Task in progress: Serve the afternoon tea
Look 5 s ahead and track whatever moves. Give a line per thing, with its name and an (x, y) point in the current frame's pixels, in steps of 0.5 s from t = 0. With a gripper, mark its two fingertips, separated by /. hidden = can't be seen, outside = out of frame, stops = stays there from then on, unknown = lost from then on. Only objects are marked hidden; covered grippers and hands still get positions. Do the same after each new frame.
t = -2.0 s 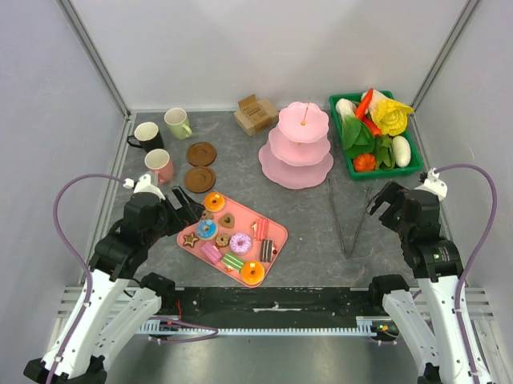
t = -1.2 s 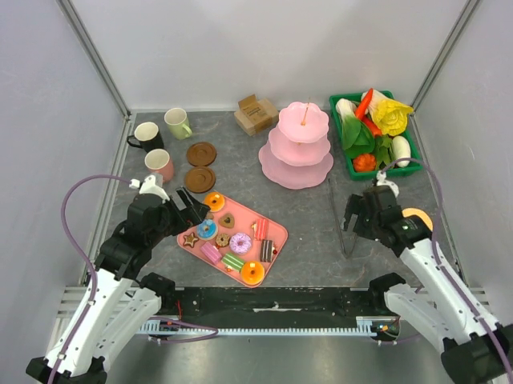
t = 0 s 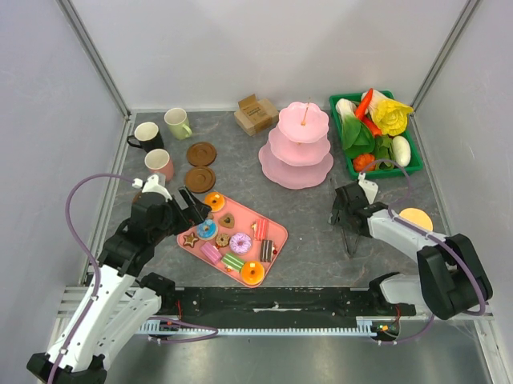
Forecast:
metal tongs: (348, 218) (348, 210) (346, 219) (324, 219) (297, 236) (290, 234) (289, 228) (288, 230) (287, 230) (286, 229) (282, 226)
robot's right gripper: (336, 222)/(361, 230) (338, 213)/(360, 220) (339, 227)/(353, 232) (320, 225)/(333, 227) (295, 244)/(307, 242) (287, 243)/(299, 242) (286, 233)/(298, 231) (286, 239)/(299, 235) (286, 241)/(296, 236) (286, 235)/(296, 230) (282, 235)/(293, 229)

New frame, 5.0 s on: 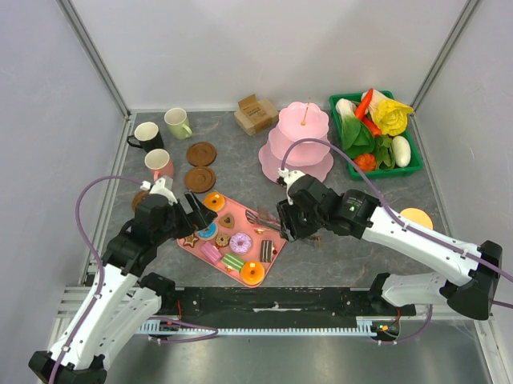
metal tongs: (282, 226) (290, 235) (291, 236) (300, 222) (325, 198) (332, 180) (331, 174) (336, 183) (318, 218) (294, 247) (292, 250)
red striped cake slice: (262, 226) (261, 225) (261, 225) (271, 206) (304, 178) (320, 163) stops
robot's right gripper: (282, 235)/(294, 229) (291, 244)/(305, 239) (290, 242)/(300, 239) (295, 234)/(301, 232) (328, 201)/(334, 202) (330, 184)/(336, 186) (321, 178)/(336, 183) (332, 183)/(348, 189) (321, 219)/(336, 220) (291, 253)/(306, 248) (290, 255)/(303, 252)

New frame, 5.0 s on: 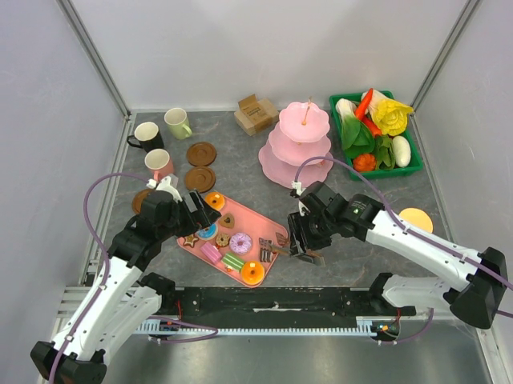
metal tongs: (292, 250) (293, 250) (291, 243) (304, 215) (315, 196) (321, 191) (325, 190) (328, 190) (336, 190) (332, 207) (302, 225)
chocolate cake slice: (268, 250) (266, 251) (264, 245) (279, 207) (293, 180) (304, 172) (309, 171) (312, 172) stops
robot's right gripper: (290, 255)/(303, 251) (291, 254)/(299, 252) (290, 247)/(297, 245) (293, 222)/(299, 222) (315, 199)/(320, 201) (323, 192)/(326, 196) (324, 191)/(326, 194) (326, 192)/(331, 199) (332, 191)/(340, 199) (329, 209)/(339, 215) (302, 230)/(311, 231)

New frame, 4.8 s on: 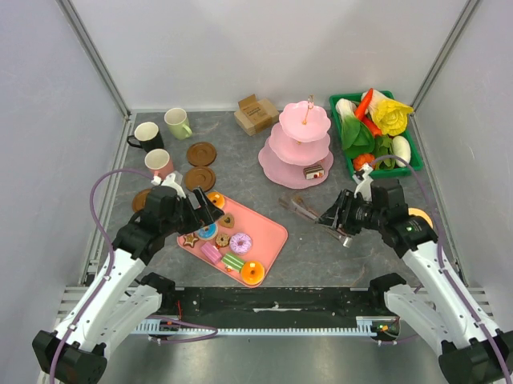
metal tongs: (315, 219) (274, 238) (241, 248) (247, 258) (243, 258) (243, 257) (259, 227) (278, 212) (297, 198) (311, 188) (314, 187)
pink striped cake slice: (212, 252) (212, 252) (212, 252) (212, 252) (206, 250) (205, 250) (218, 211) (247, 196) (277, 182) (299, 172) (298, 172)
robot's left gripper: (200, 221)/(222, 212) (199, 224)/(220, 214) (188, 224)/(210, 214) (185, 225)/(207, 214) (185, 226)/(207, 214) (185, 226)/(207, 214) (185, 223)/(207, 212) (187, 221)/(209, 210) stops
robot's right gripper: (315, 222)/(323, 225) (275, 243)/(283, 241) (244, 254)/(252, 247) (251, 264)/(260, 256) (247, 263)/(252, 259) (247, 260)/(251, 257) (259, 232)/(263, 230) (289, 198)/(293, 198) (305, 194)/(309, 194) (309, 191)/(317, 191) (310, 191)/(324, 190)

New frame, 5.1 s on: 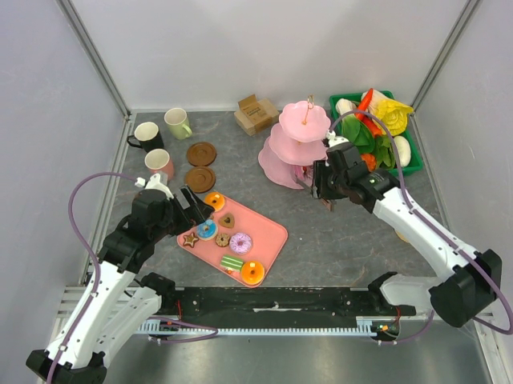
metal tongs: (314, 187) (294, 211) (266, 247) (254, 264) (253, 266) (252, 266) (252, 263) (256, 249) (275, 207) (284, 185) (285, 183)
green striped cake slice: (232, 263) (232, 263) (232, 263) (232, 263) (232, 263) (230, 260) (229, 256) (228, 240) (256, 186) hidden hidden
robot's right gripper: (312, 192)/(325, 191) (296, 219)/(307, 214) (270, 266)/(279, 254) (266, 275)/(274, 261) (261, 275)/(267, 261) (261, 271)/(266, 260) (259, 266)/(263, 258) (258, 259)/(262, 252) (279, 206)/(286, 202) (281, 189)/(287, 186) (283, 190)/(292, 187)

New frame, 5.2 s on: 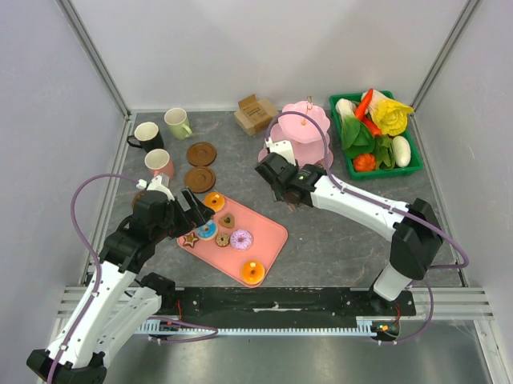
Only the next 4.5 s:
metal tongs: (285, 184) (285, 190) (276, 211) (273, 229) (273, 236) (274, 233) (281, 216) (296, 192) (302, 208) (305, 218)
purple frosted donut: (241, 240) (241, 240) (241, 240) (241, 240) (241, 237) (242, 227) (254, 214) (286, 211) stops
robot's right gripper: (282, 191)/(294, 188) (282, 194)/(295, 191) (274, 217)/(286, 209) (274, 235)/(285, 228) (273, 241)/(285, 235) (274, 241)/(281, 239) (282, 215)/(288, 214) (294, 194)/(301, 193) (302, 206)/(318, 205) (306, 223)/(325, 221)

